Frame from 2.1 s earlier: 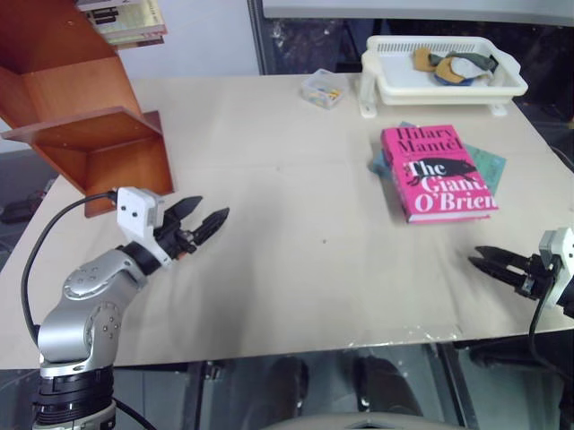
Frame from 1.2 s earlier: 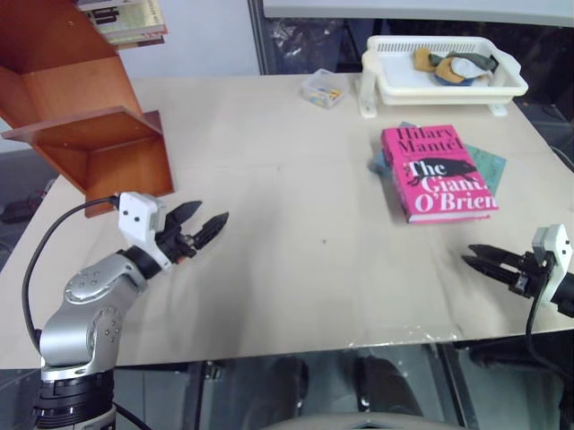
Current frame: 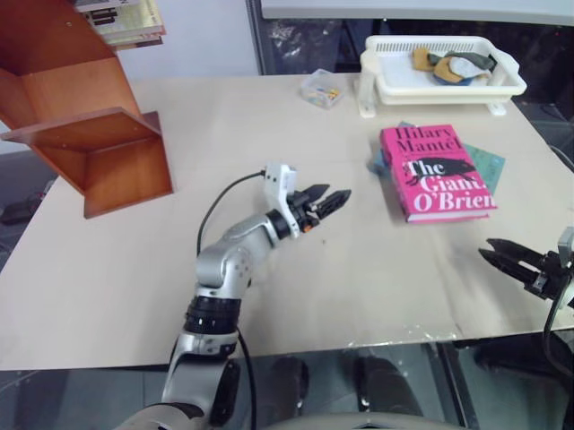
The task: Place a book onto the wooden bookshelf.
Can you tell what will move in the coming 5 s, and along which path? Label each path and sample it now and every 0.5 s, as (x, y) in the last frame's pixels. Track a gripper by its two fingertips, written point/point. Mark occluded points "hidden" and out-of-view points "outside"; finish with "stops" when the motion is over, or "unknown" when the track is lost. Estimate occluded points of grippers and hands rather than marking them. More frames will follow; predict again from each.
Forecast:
left gripper: (330, 185)/(352, 190) (346, 180)/(364, 182) (368, 180)/(382, 178) (388, 192)/(404, 187) (383, 192)/(396, 189) (386, 190)/(399, 185) (390, 183)/(410, 176) (335, 185)/(363, 185) (328, 176)/(356, 182) (321, 171)/(350, 181) (322, 171)/(351, 181)
right gripper: (486, 240)/(478, 250) (503, 219)/(492, 227) (522, 191)/(509, 198) (524, 198)/(510, 205) (527, 205)/(513, 212) (528, 205)/(514, 212) (525, 196)/(508, 206) (510, 168)/(474, 194) (461, 173)/(428, 202) (429, 188)/(402, 217) (438, 192)/(411, 223)

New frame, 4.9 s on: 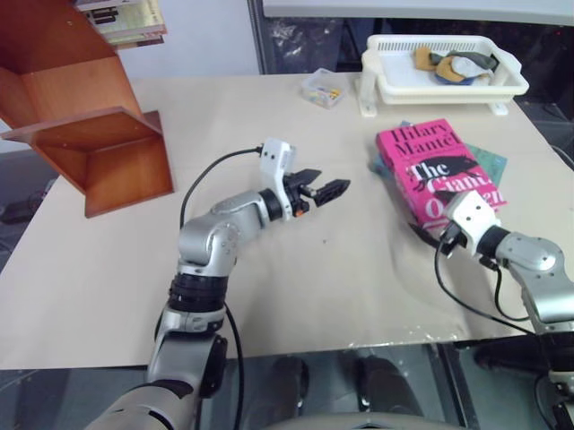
pink hardcover book: (439, 171) (439, 172) (439, 172) (439, 172) (439, 172) (439, 172) (439, 172) (437, 173) (425, 175) (417, 175) (415, 174)
teal hardcover book: (439, 167) (439, 167) (439, 167) (439, 167) (439, 167) (439, 167) (439, 167) (439, 168) (434, 173) stops
left gripper: (322, 171)/(351, 181) (322, 171)/(351, 181) (323, 172)/(351, 182) (324, 173)/(353, 183) (324, 173)/(353, 184) (325, 174)/(353, 185) (324, 174)/(353, 184) (323, 173)/(352, 184) (321, 174)/(350, 184) (325, 176)/(353, 185) (339, 185)/(365, 189)
right gripper: (434, 193)/(408, 223) (452, 192)/(424, 223) (461, 195)/(433, 227) (469, 198)/(441, 231) (482, 200)/(452, 233) (497, 207)/(467, 238) (501, 211)/(469, 231) (482, 213)/(456, 235) (448, 231)/(431, 257) (419, 241)/(412, 273) (452, 206)/(438, 238)

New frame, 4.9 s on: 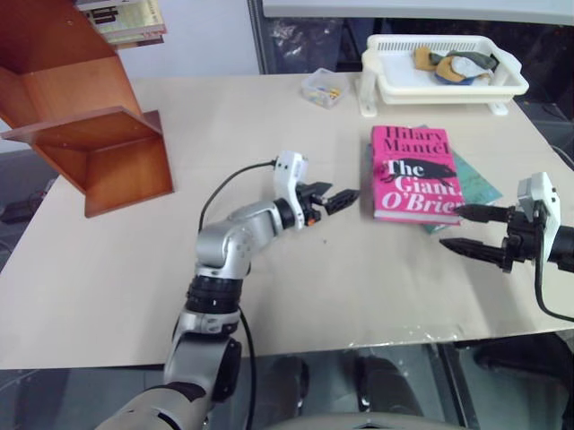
pink hardcover book: (415, 174) (415, 174) (417, 174) (423, 177) (413, 192) (415, 195) (419, 195) (426, 190) (428, 193) stops
left gripper: (333, 185)/(361, 192) (373, 186)/(395, 175) (378, 200)/(395, 180) (382, 201)/(392, 190) (377, 213)/(390, 199) (377, 219)/(389, 209) (381, 222)/(394, 212) (382, 220)/(395, 210) (376, 197)/(384, 192) (385, 185)/(394, 176) (388, 181)/(398, 168)
right gripper: (452, 210)/(439, 241) (453, 186)/(434, 217) (447, 182)/(427, 214) (447, 183)/(426, 213) (444, 185)/(422, 216) (442, 189)/(422, 220) (448, 210)/(433, 249) (467, 203)/(450, 241) (468, 212)/(453, 251) (470, 214)/(456, 254) (467, 219)/(455, 260)

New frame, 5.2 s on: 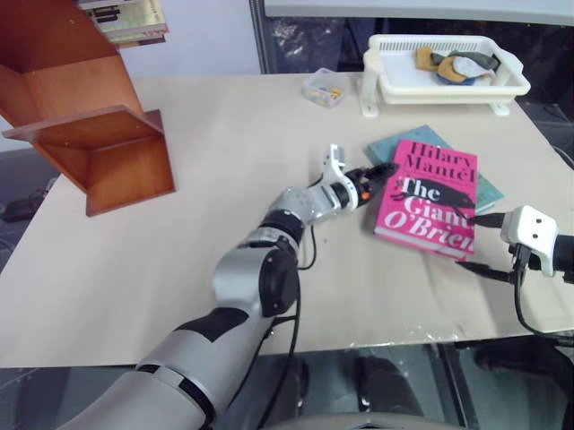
pink hardcover book: (430, 197) (440, 200) (433, 201) (420, 199) (409, 193) (413, 193) (409, 178) (381, 82) (296, 97) (204, 90) (143, 90)
left gripper: (389, 179)/(399, 165) (397, 194)/(408, 184) (390, 208)/(400, 198) (381, 216)/(393, 205) (374, 199)/(384, 185) (374, 199)/(384, 185) (371, 186)/(380, 174) (352, 98)/(362, 91) (279, 100)/(292, 107) (196, 82)/(210, 95) (137, 78)/(152, 93)
right gripper: (466, 220)/(455, 262) (469, 219)/(457, 261) (475, 214)/(461, 254) (480, 208)/(465, 248) (479, 206)/(464, 246) (479, 206)/(464, 246) (477, 200)/(457, 239) (489, 172)/(463, 204) (460, 173)/(446, 206) (430, 175)/(427, 210) (418, 171)/(419, 206)

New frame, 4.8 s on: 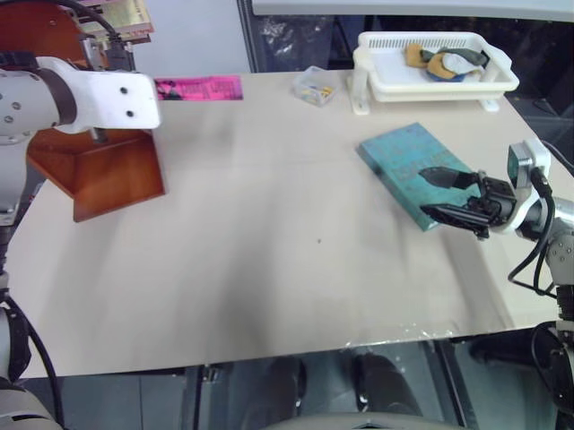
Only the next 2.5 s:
pink hardcover book: (156, 90) (123, 90) (90, 90) (83, 97) (87, 102) (88, 102)
left gripper: (152, 78)/(167, 92) (115, 79)/(131, 93) (79, 79)/(95, 94) (65, 80)/(82, 99) (89, 72)/(123, 115) (130, 91)/(171, 142)

